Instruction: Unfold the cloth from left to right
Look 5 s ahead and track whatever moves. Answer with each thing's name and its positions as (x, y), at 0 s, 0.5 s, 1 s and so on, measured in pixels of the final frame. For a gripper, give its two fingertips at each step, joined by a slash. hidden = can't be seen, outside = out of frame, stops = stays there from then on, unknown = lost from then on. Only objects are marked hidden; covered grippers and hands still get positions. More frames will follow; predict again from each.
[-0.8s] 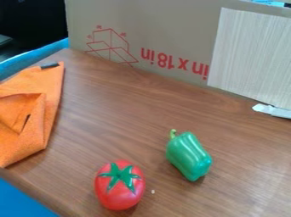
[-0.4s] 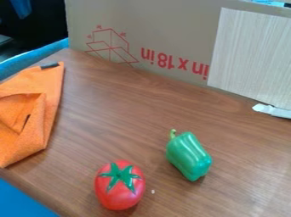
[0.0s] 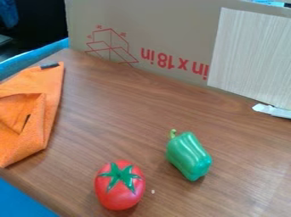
orange cloth: (26, 113) (26, 113) (26, 113) (26, 113) (26, 113) (26, 113) (27, 113) (27, 113) (32, 110) (41, 105) (54, 105)
robot gripper: (0, 26)/(10, 27) outside outside outside outside outside outside outside outside (100, 82)/(109, 80) (112, 87)/(126, 84)

